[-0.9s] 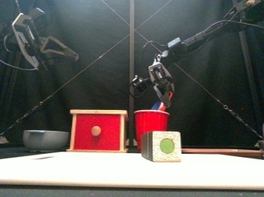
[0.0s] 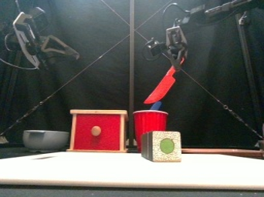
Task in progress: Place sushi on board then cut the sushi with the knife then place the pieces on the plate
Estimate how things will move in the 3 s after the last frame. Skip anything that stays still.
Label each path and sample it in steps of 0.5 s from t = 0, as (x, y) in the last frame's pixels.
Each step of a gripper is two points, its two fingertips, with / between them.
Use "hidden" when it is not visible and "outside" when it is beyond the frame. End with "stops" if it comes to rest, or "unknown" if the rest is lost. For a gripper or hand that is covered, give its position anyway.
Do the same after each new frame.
red plastic knife: (164, 83) (161, 65) (156, 59) (154, 70) (153, 81) (152, 88) (151, 91)
robot's left gripper: (72, 54)/(72, 54) (76, 46)/(76, 46) (76, 45)/(75, 44) (82, 56)/(75, 38) (98, 78)/(95, 63) (113, 95)/(112, 83) (116, 97)/(116, 85)
robot's right gripper: (174, 66)/(175, 68) (180, 50)/(180, 51) (182, 49)/(181, 51) (184, 64)/(183, 65) (183, 71)/(183, 73) (185, 73)/(184, 75) (184, 76)/(183, 78)

